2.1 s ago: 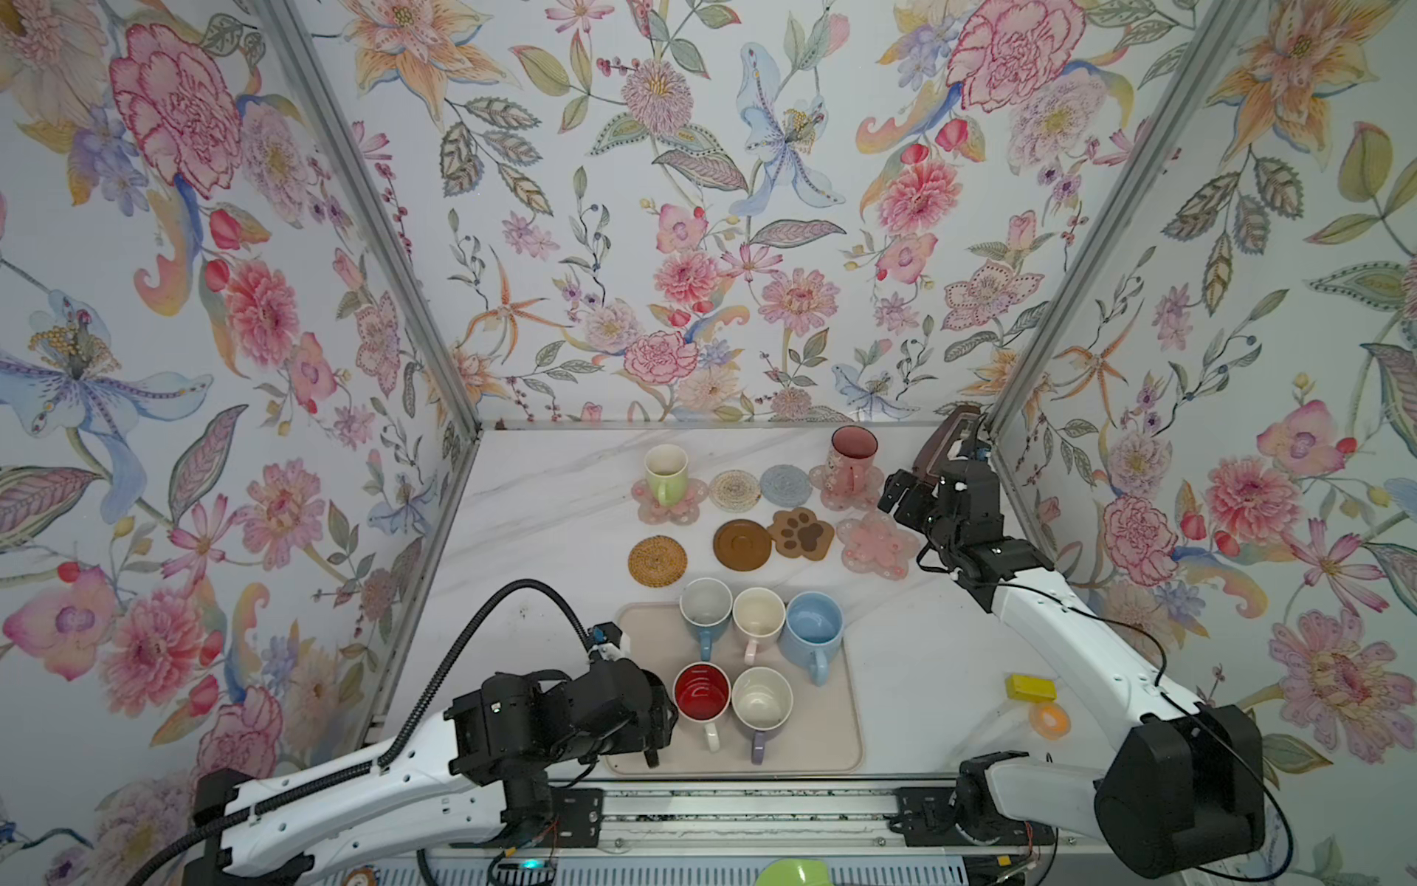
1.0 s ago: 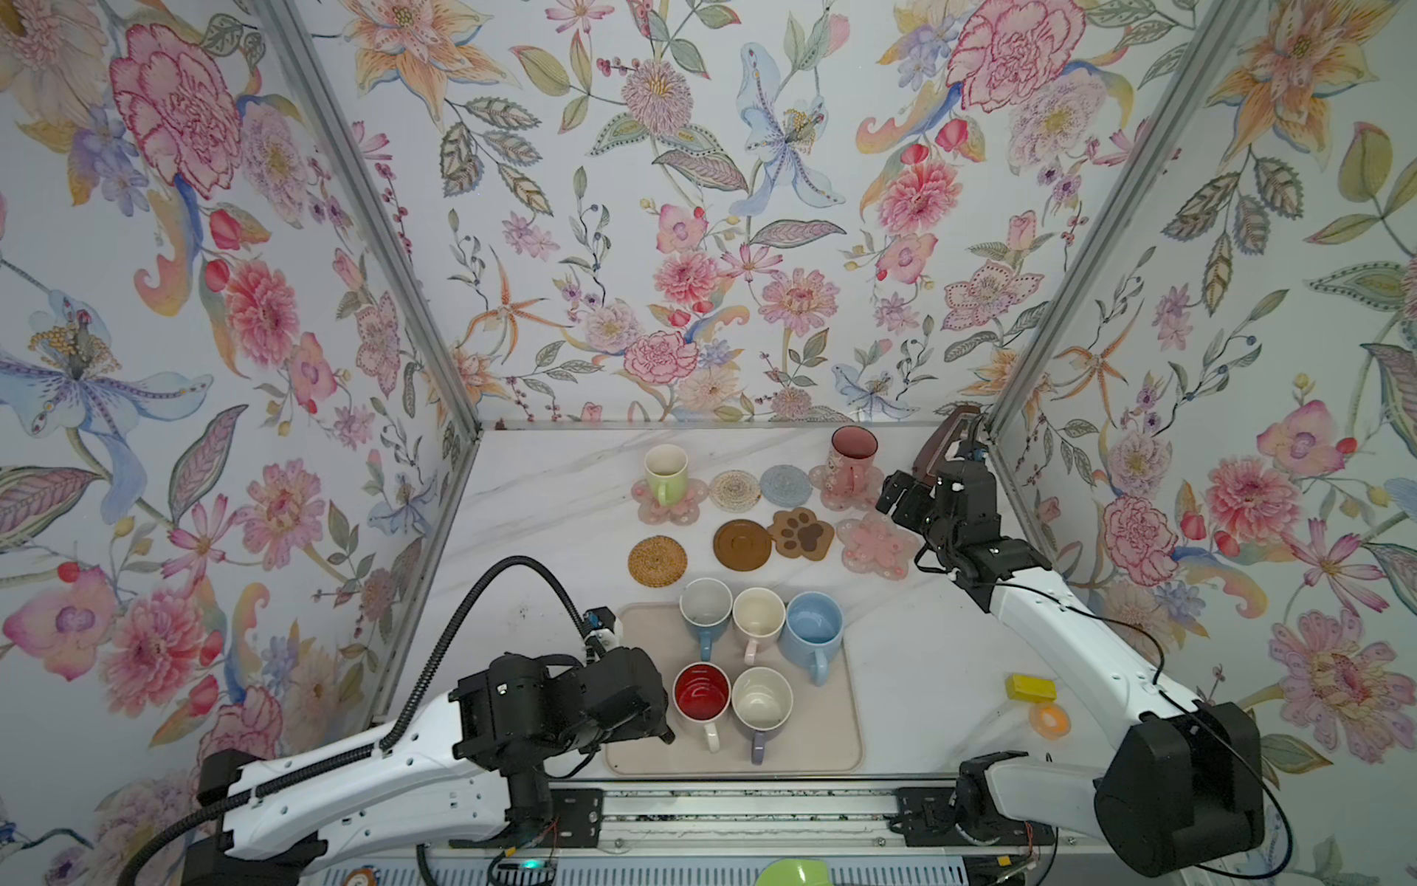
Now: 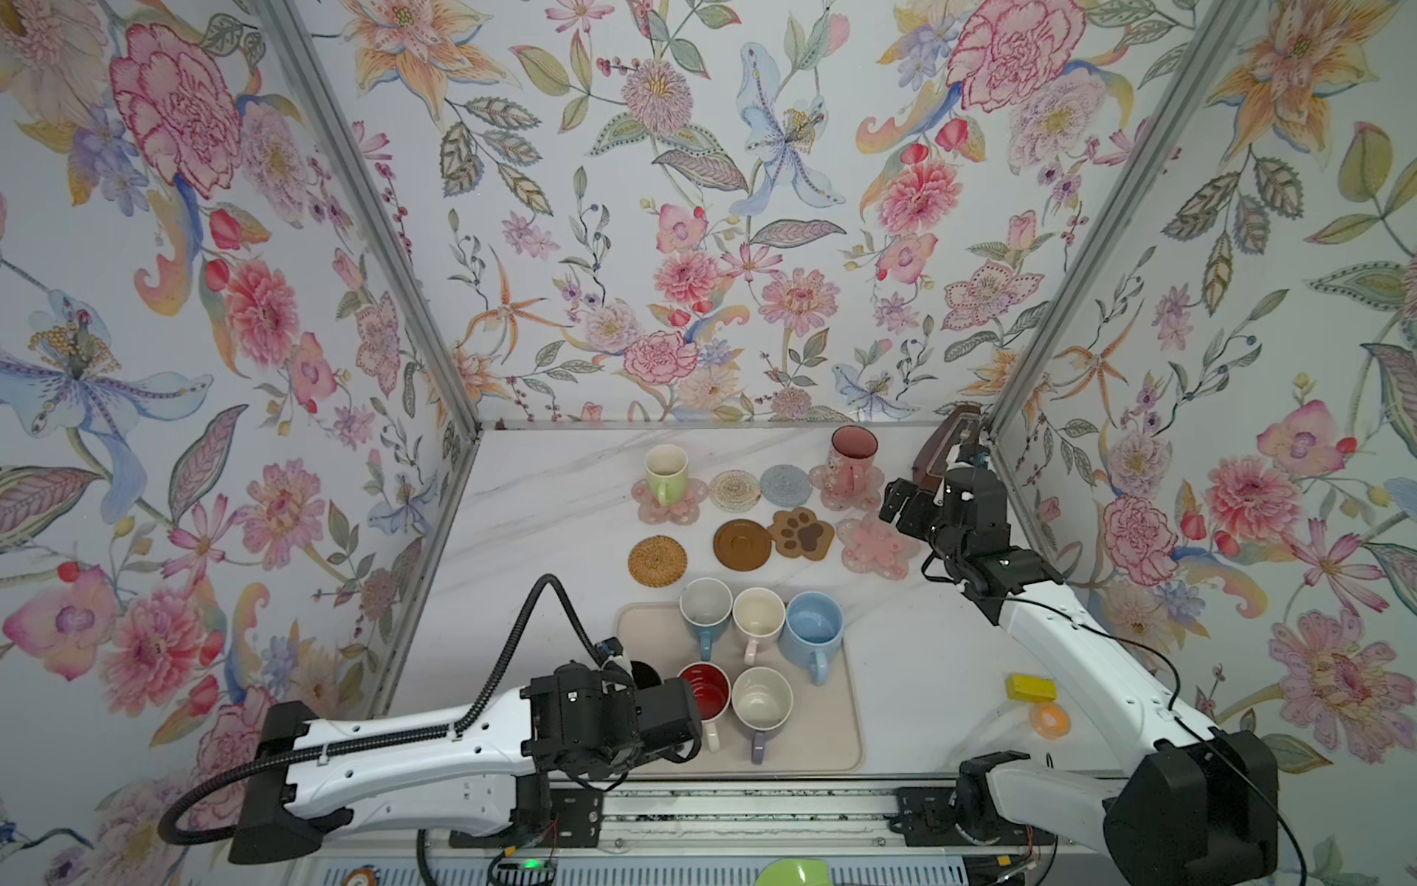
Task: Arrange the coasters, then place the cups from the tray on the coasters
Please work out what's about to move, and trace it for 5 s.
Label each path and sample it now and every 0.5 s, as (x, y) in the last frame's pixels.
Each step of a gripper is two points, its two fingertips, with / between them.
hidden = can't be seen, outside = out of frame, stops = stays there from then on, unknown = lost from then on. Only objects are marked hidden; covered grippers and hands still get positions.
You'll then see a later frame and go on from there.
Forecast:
black mug: (635, 693) (635, 693) (635, 692) (632, 683) (627, 671) (621, 648) (615, 625) (622, 582) (639, 542) (646, 538) (650, 542)
left gripper: (640, 724)/(662, 740) (640, 729)/(657, 737) (639, 727)/(653, 731) (637, 718)/(650, 723) (632, 706)/(645, 711) (625, 682)/(639, 687) (619, 658)/(632, 663) (622, 614)/(634, 618) (631, 571)/(643, 576) stops
right gripper: (881, 518)/(901, 485) (877, 523)/(897, 490) (877, 525)/(897, 492) (877, 525)/(897, 492) (877, 525)/(896, 492) (876, 526)/(896, 493) (875, 527)/(895, 494) (881, 534)/(899, 499) (890, 545)/(906, 508) stops

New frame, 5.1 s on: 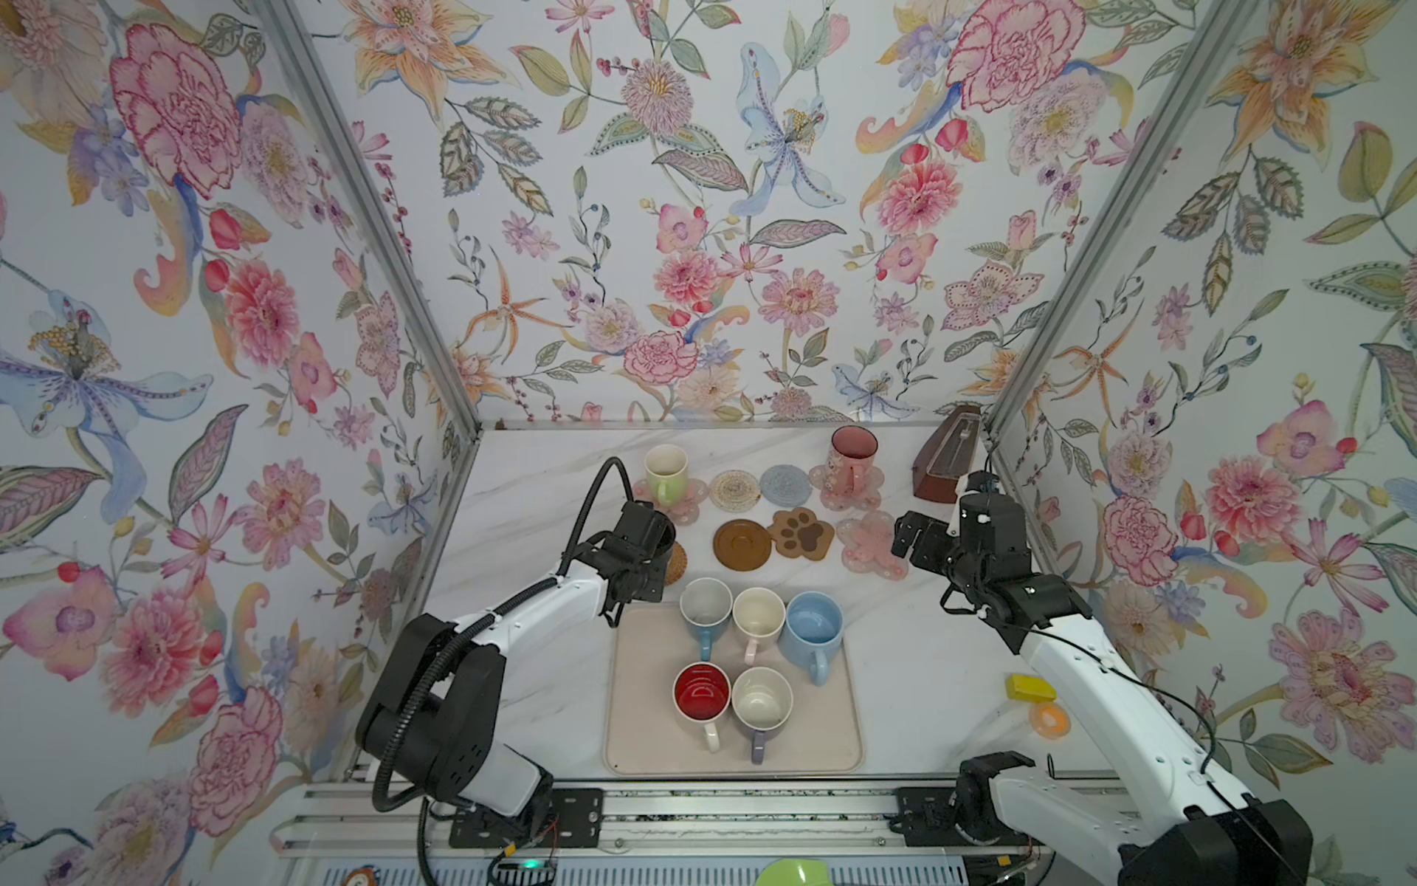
left gripper: (638, 569)/(649, 574) (638, 569)/(649, 574) (634, 569)/(654, 574) (613, 567)/(642, 571) (587, 565)/(626, 567) (561, 563)/(610, 563) stops
right gripper: (892, 552)/(910, 516) (892, 552)/(910, 516) (892, 553)/(910, 516) (887, 562)/(904, 524) (880, 572)/(897, 533) (874, 583)/(889, 543) (846, 633)/(857, 596) (819, 682)/(826, 648) (815, 678)/(827, 652) stops

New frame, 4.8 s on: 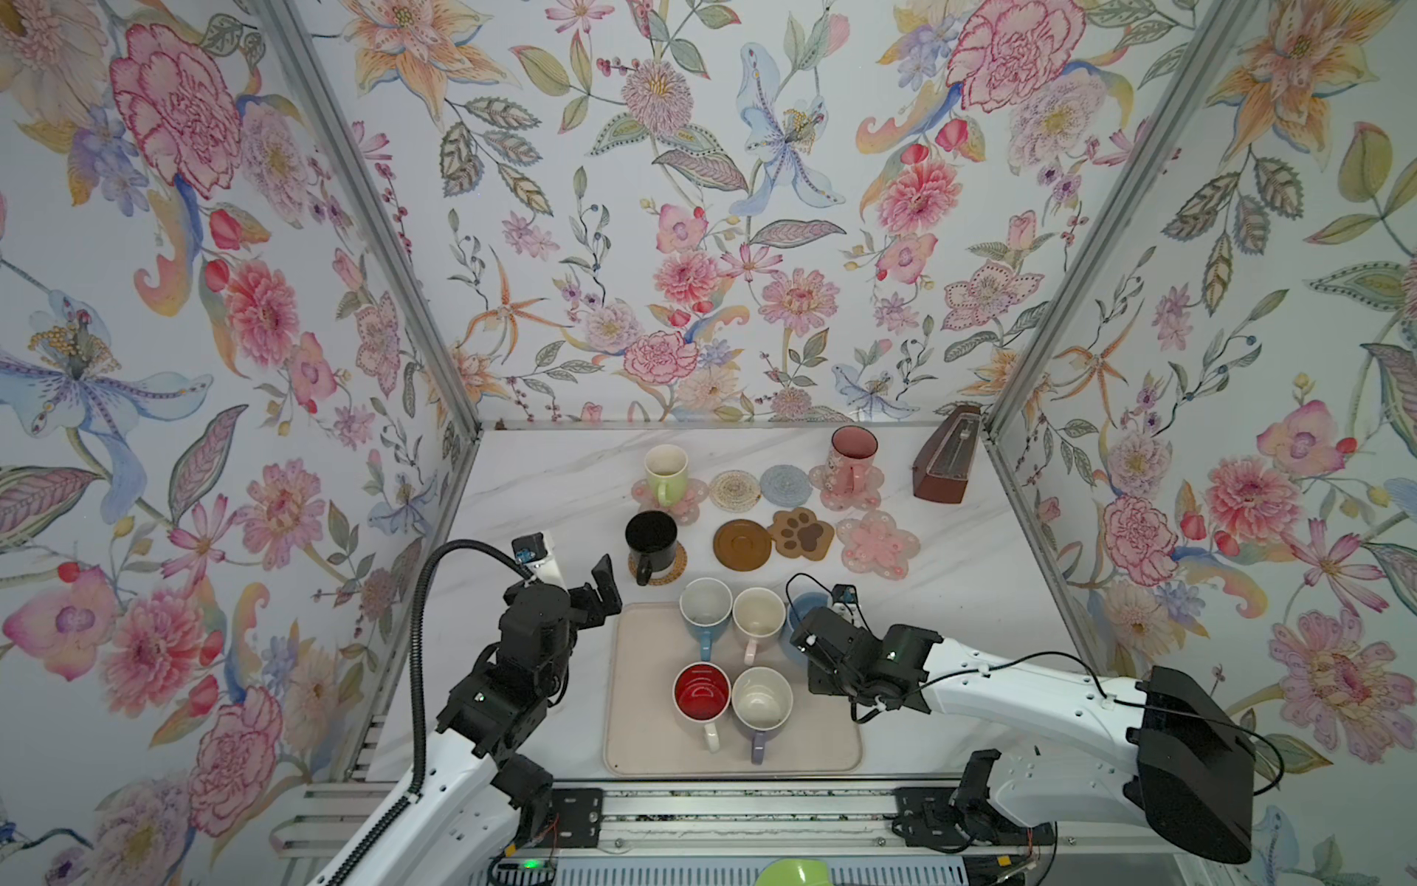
plain blue mug: (813, 631) (813, 631) (815, 627) (859, 583) (907, 550) (903, 532) (886, 525) stops
right gripper: (810, 673)/(828, 658) (813, 669)/(826, 662) (813, 664)/(826, 658) (859, 618)/(872, 611) (904, 583)/(917, 577) (897, 563)/(910, 558) (879, 554)/(892, 549) (875, 552)/(888, 547) (873, 553)/(886, 549) (872, 556)/(886, 551) (862, 556)/(884, 541)

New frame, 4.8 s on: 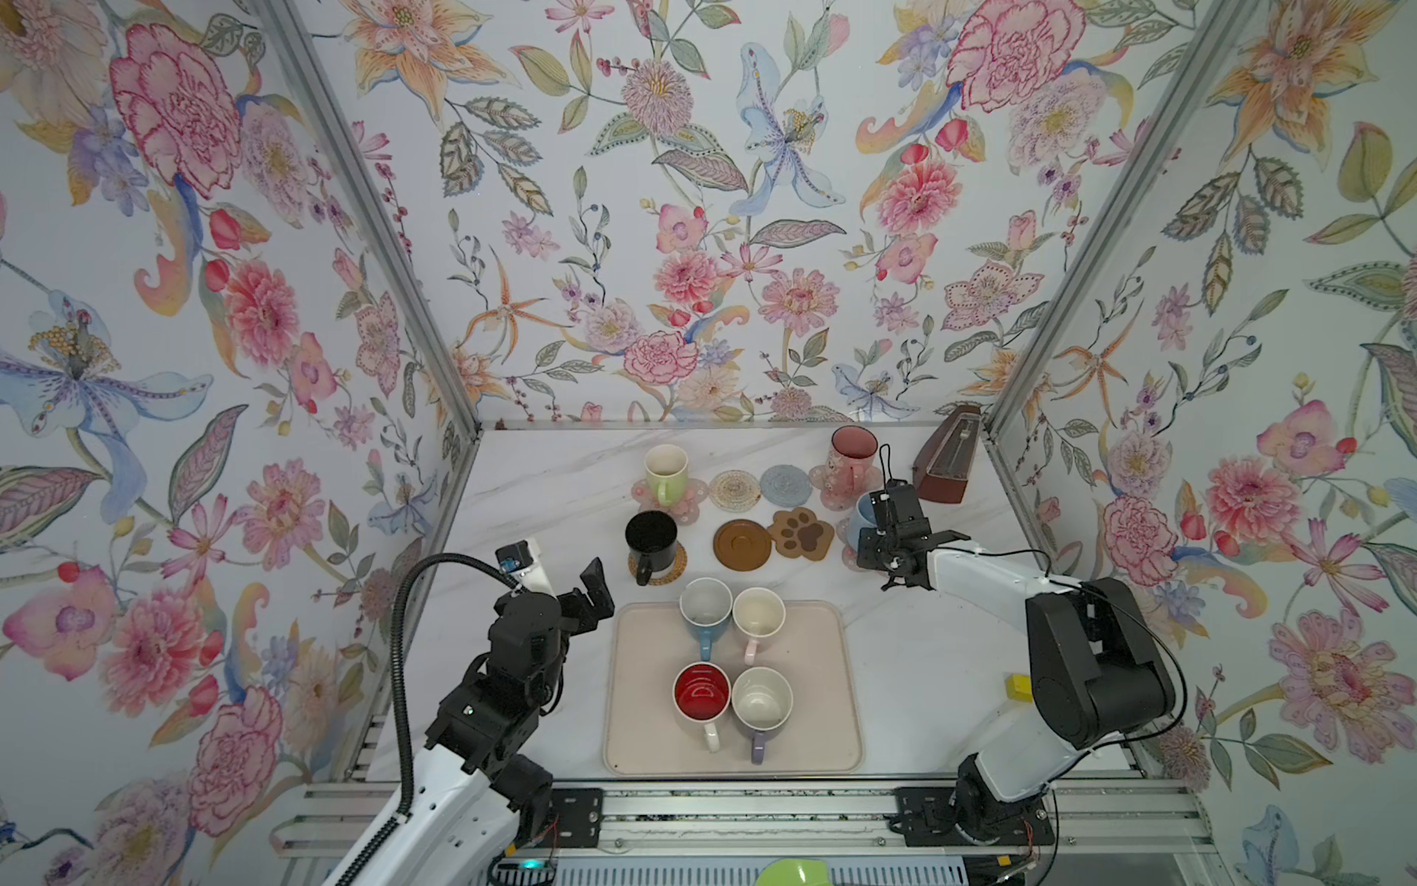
left gripper: (549, 558)/(598, 558) (547, 563)/(596, 563) (551, 571)/(602, 574) (607, 620)/(644, 637) (662, 669)/(686, 700) (680, 697)/(704, 725) (696, 724)/(721, 746) (701, 734)/(722, 743) (700, 732)/(715, 737) stops
right gripper: (868, 558)/(888, 552) (852, 552)/(879, 525) (888, 543)/(906, 505) stops

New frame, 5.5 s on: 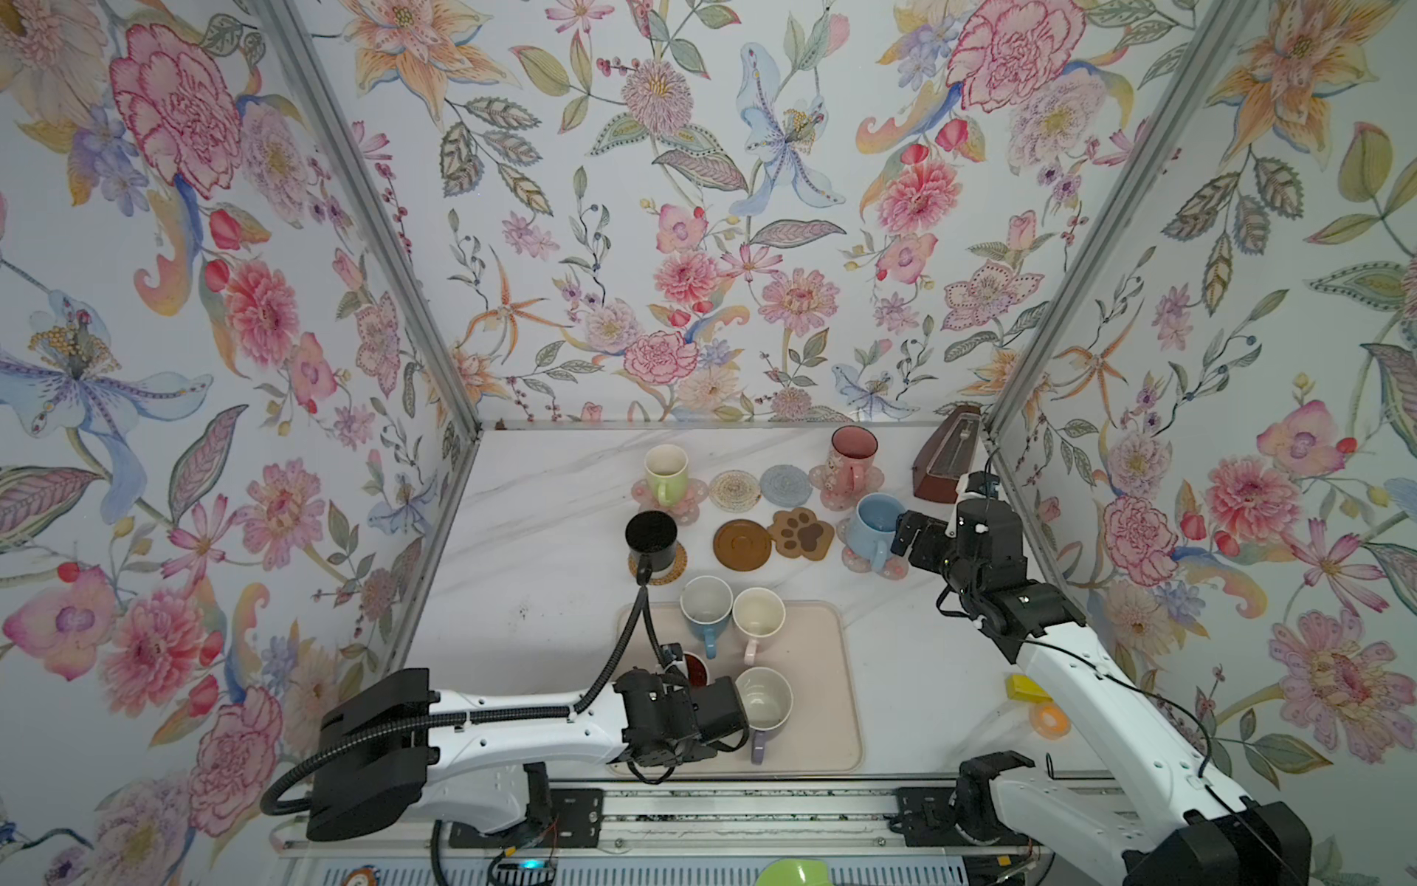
white mug with red interior: (684, 687) (685, 688) (686, 689) (682, 687) (682, 687) (663, 683) (639, 639) (662, 544) (711, 472) (735, 459) (737, 467)
left gripper: (693, 720)/(706, 724) (693, 720)/(706, 724) (693, 720)/(706, 724) (693, 720)/(706, 724) (693, 720)/(706, 724) (673, 716)/(686, 720) (645, 672)/(658, 676) (661, 575)/(674, 580) (704, 501)/(716, 506) (726, 486)/(737, 490) (728, 490)/(740, 495)

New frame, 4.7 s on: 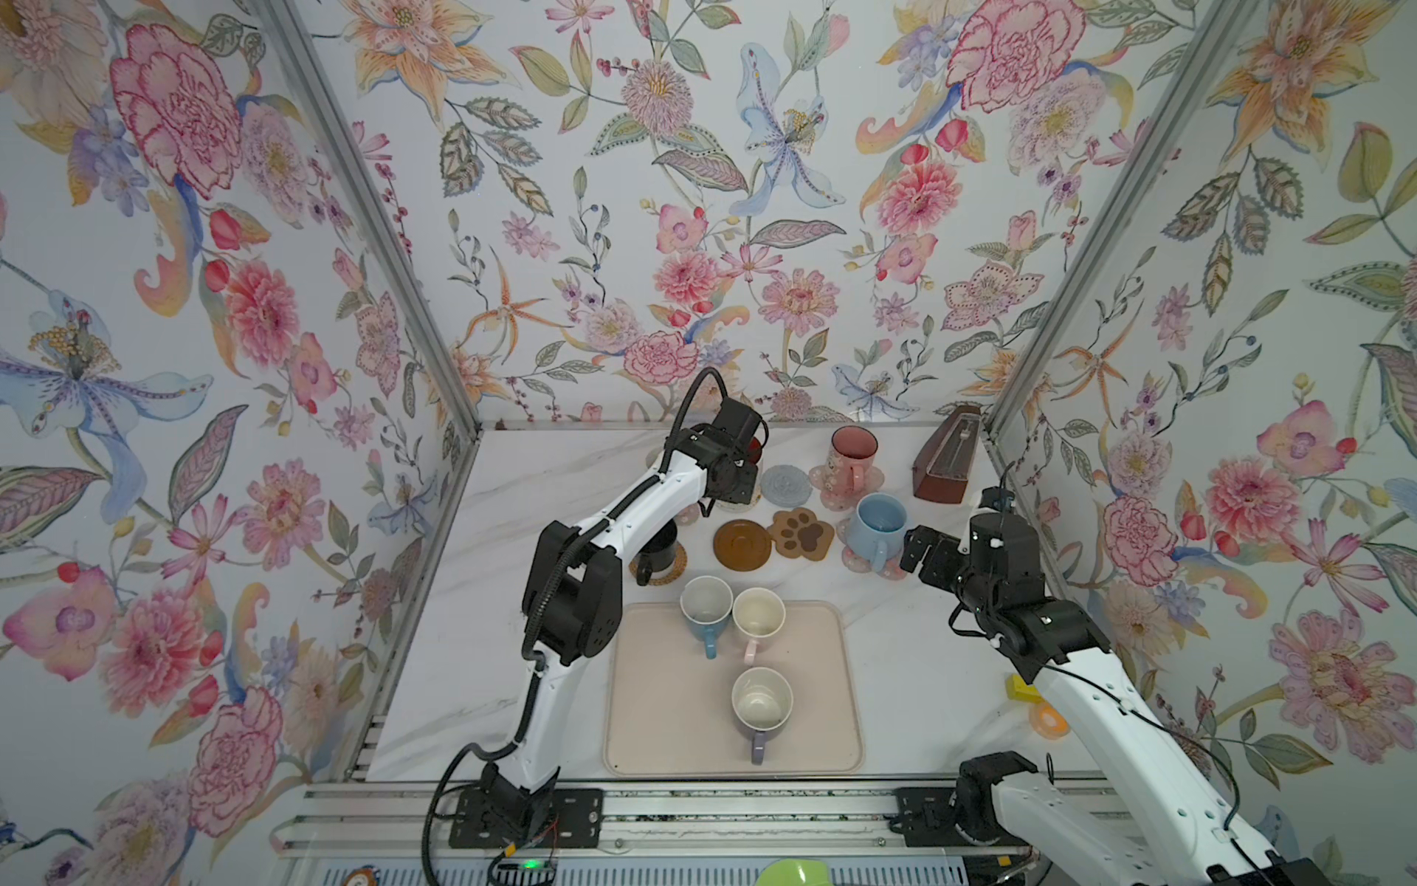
left gripper: (728, 487)/(740, 492) (728, 493)/(740, 497) (727, 496)/(738, 500) (726, 501)/(737, 505) (725, 500)/(740, 505) (720, 493)/(748, 500) (716, 479)/(752, 489) (638, 513)/(676, 516) (588, 546)/(633, 544) (571, 556)/(620, 554) (567, 556)/(616, 554)
right gripper: (901, 567)/(919, 529) (903, 567)/(921, 529) (903, 567)/(921, 529) (903, 567)/(921, 529) (903, 567)/(921, 529) (903, 567)/(921, 529) (901, 567)/(919, 530) (884, 570)/(900, 533) (849, 590)/(862, 550) (805, 649)/(812, 605) (768, 718)/(773, 669)

